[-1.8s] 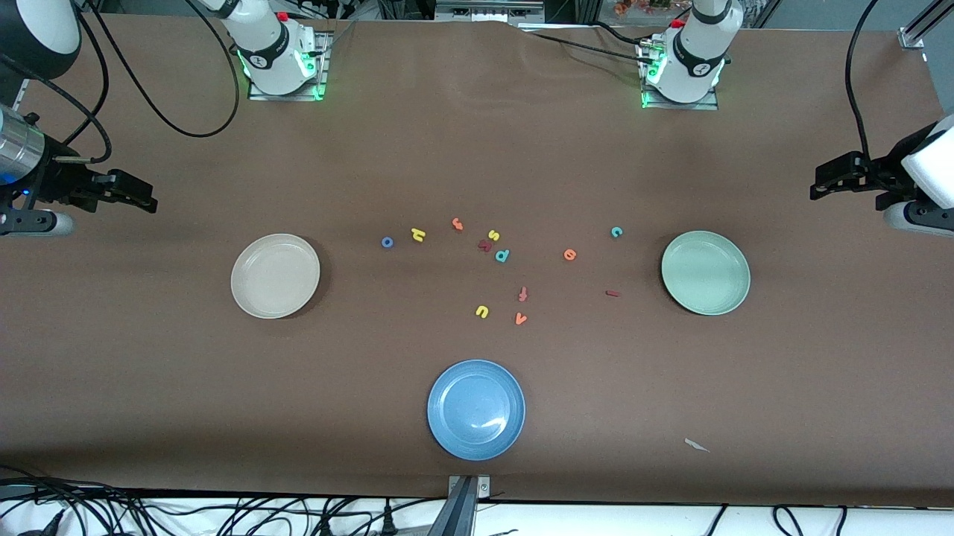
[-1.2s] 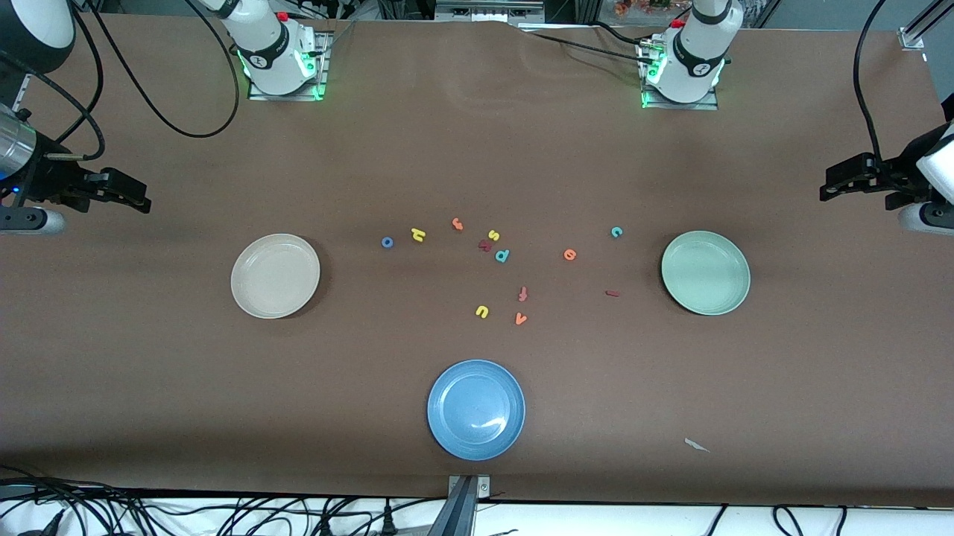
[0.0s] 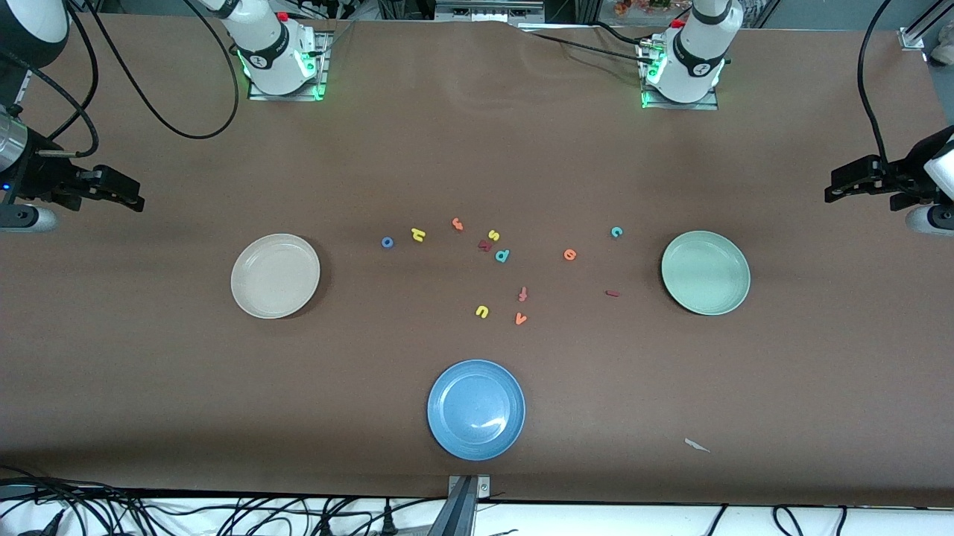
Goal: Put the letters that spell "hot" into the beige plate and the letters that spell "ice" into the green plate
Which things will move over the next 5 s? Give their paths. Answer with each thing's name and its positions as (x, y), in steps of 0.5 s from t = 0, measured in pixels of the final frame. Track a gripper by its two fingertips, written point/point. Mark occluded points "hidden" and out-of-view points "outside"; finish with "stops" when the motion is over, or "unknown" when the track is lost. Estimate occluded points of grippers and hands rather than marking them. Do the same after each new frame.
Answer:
robot's right gripper: (83, 205)/(140, 206) (80, 203)/(138, 203) (82, 202)/(140, 202) (88, 206)/(145, 206) (88, 206)/(145, 207) (89, 206)/(145, 207) (89, 206)/(146, 206) (90, 206)/(147, 207) (91, 207)/(148, 208) (92, 208)/(149, 208) (102, 209)/(157, 208)

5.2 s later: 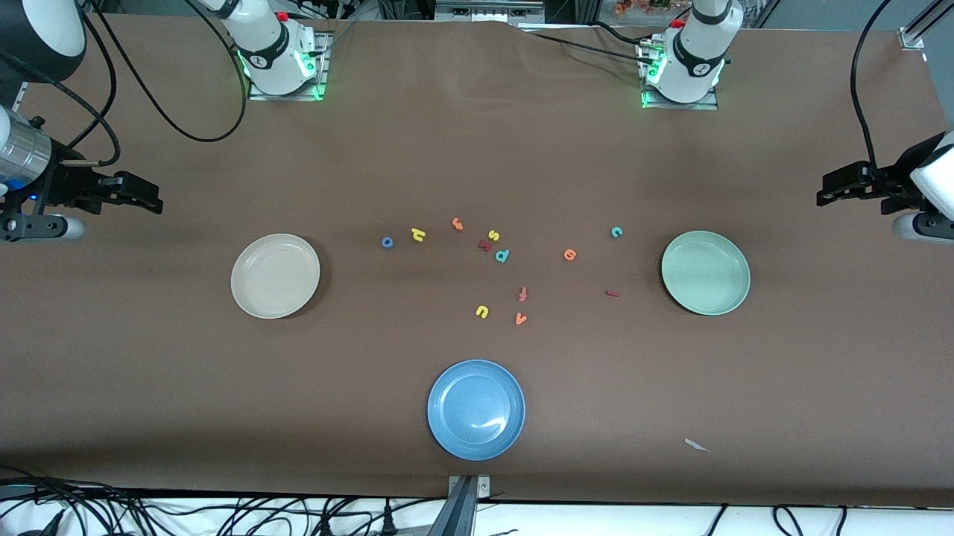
robot's left gripper: (820, 199)/(880, 207) (806, 201)/(862, 208) (739, 205)/(790, 206) (676, 228)/(720, 219) (636, 242)/(672, 225) (619, 246)/(648, 226) (604, 242)/(631, 225) (603, 240)/(627, 224) (604, 238)/(624, 224) (608, 235)/(618, 229) (611, 244)/(619, 238)
robot's right gripper: (103, 209)/(159, 208) (113, 215)/(167, 214) (146, 237)/(197, 236) (232, 251)/(280, 250) (298, 261)/(341, 258) (327, 254)/(370, 253) (353, 259)/(392, 257) (358, 258)/(397, 257) (368, 251)/(405, 250) (368, 246)/(404, 244) (372, 245)/(400, 244)

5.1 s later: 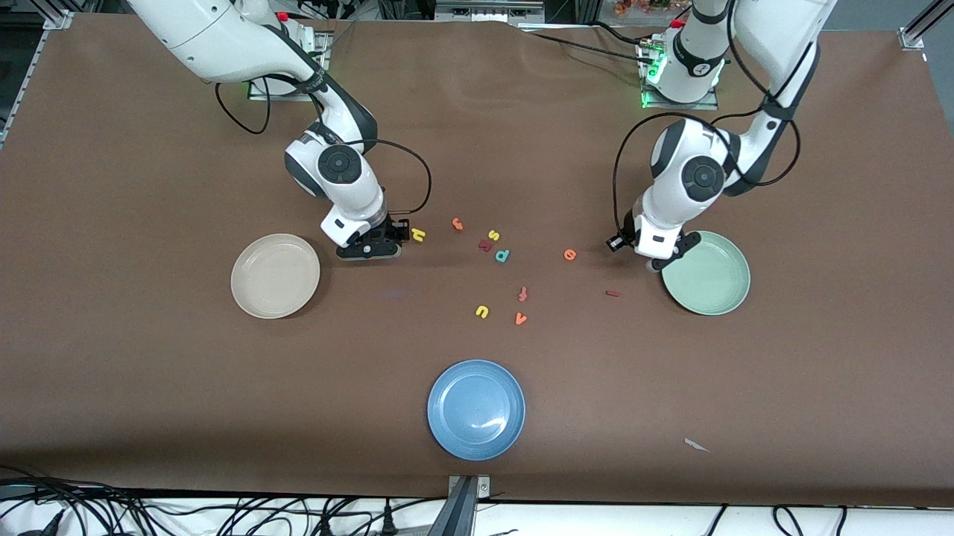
robot's left gripper: (613, 246)/(621, 240) (676, 238)/(686, 233) (690, 248)/(701, 244) (678, 252)/(697, 245) (657, 289)/(686, 262) (624, 311)/(641, 277) (617, 312)/(630, 279) (605, 301)/(616, 278) (608, 298)/(614, 286) (615, 297)/(617, 293) (658, 274)/(661, 271)
robot's right gripper: (372, 245)/(399, 244) (379, 247)/(393, 246) (380, 247)/(391, 247) (334, 259)/(346, 257) (272, 274)/(285, 271) (255, 274)/(293, 264) (300, 259)/(338, 253) (366, 233)/(402, 233) (393, 229)/(427, 232) (401, 232)/(433, 235) (404, 237)/(430, 239)

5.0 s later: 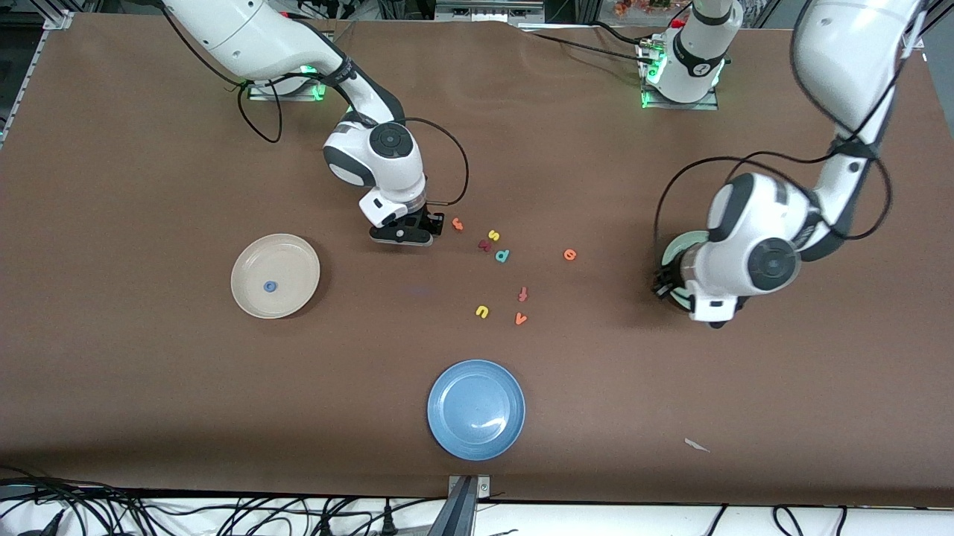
robot's left gripper: (657, 275)/(660, 271) (687, 258)/(690, 255) (671, 264)/(687, 255) (641, 273)/(673, 249) (589, 266)/(622, 243) (564, 265)/(593, 243) (559, 260)/(586, 240) (561, 264)/(581, 249) (565, 263)/(574, 256) (596, 271)/(604, 264) (683, 266)/(693, 260)
robot's right gripper: (404, 237)/(430, 239) (412, 239)/(424, 240) (407, 246)/(418, 247) (340, 262)/(352, 262) (278, 265)/(290, 263) (270, 262)/(301, 258) (335, 242)/(374, 242) (400, 219)/(437, 220) (427, 217)/(463, 220) (433, 219)/(468, 223) (435, 224)/(468, 228)

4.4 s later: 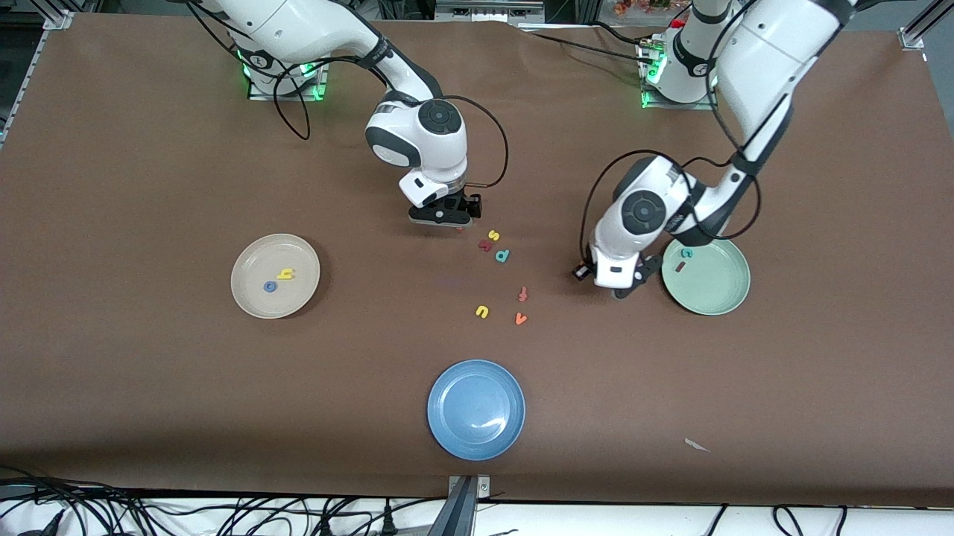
orange letter t: (458, 225) hidden hidden hidden hidden hidden hidden hidden hidden (252, 270) (252, 270)
robot's left gripper: (584, 270)/(593, 263) (668, 267)/(678, 261) (716, 267)/(727, 263) (711, 278)/(736, 267) (745, 280)/(788, 261) (790, 252)/(841, 236) (815, 229)/(873, 219) (828, 212)/(885, 200) (830, 204)/(886, 193) (832, 196)/(887, 185) (827, 191)/(884, 181)
robot's right gripper: (431, 218)/(467, 222) (435, 223)/(468, 227) (438, 226)/(465, 229) (446, 228)/(461, 229) (451, 229)/(458, 229) (430, 243)/(438, 244) (355, 247)/(363, 246) (282, 248)/(290, 247) (279, 246)/(303, 243) (265, 247)/(308, 242) (243, 247)/(290, 244)

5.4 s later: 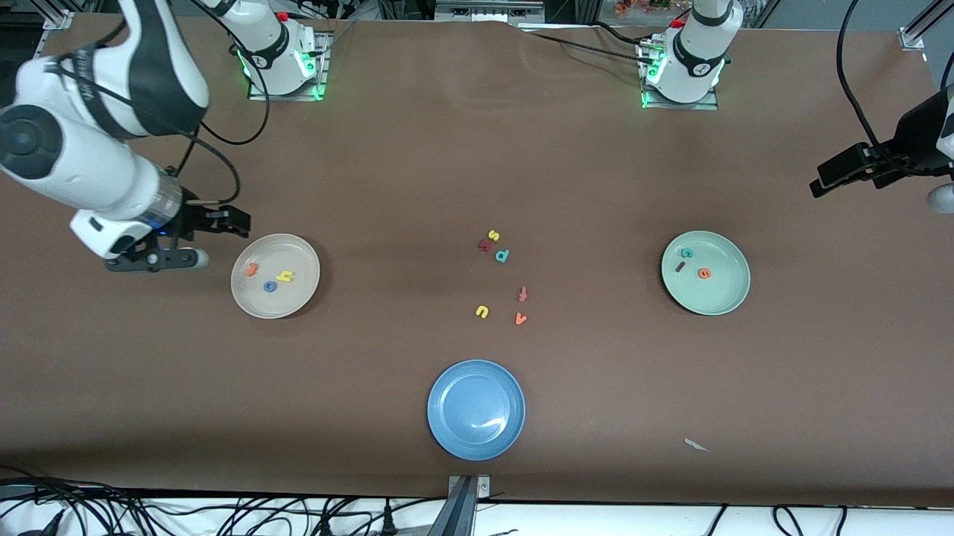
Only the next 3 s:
robot's right gripper: (192, 236)/(242, 233) (138, 228)/(189, 228) (121, 225)/(173, 224) (105, 204)/(159, 205) (99, 181)/(152, 181) stops

